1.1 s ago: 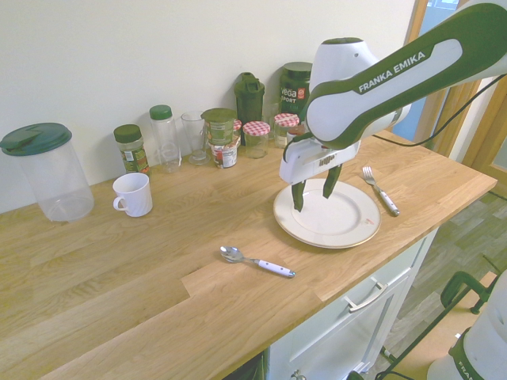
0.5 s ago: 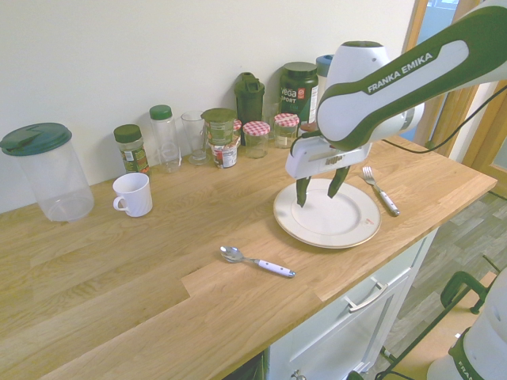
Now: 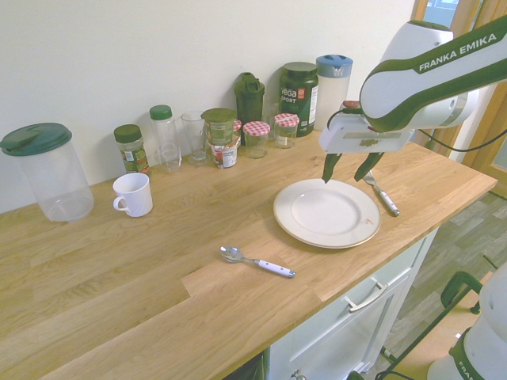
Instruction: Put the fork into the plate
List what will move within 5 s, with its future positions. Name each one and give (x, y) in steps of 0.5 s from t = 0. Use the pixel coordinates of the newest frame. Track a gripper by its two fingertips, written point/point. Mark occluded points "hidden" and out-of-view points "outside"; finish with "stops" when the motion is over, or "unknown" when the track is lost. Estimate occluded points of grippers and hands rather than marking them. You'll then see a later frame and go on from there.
fork with white handle: (380, 191) (380, 191) (380, 191) (380, 191) (380, 191) (380, 191) (380, 191) (382, 189) (390, 184) (346, 184) (320, 189)
robot gripper: (326, 183)/(356, 180) (347, 176)/(379, 181) (364, 181)/(396, 188) (370, 188)/(400, 195) (370, 193)/(396, 199) (373, 198)/(391, 201) (378, 199)/(388, 200) (381, 198)/(389, 199) (388, 193)/(396, 195) (346, 192)/(353, 191) (320, 196)/(328, 194)

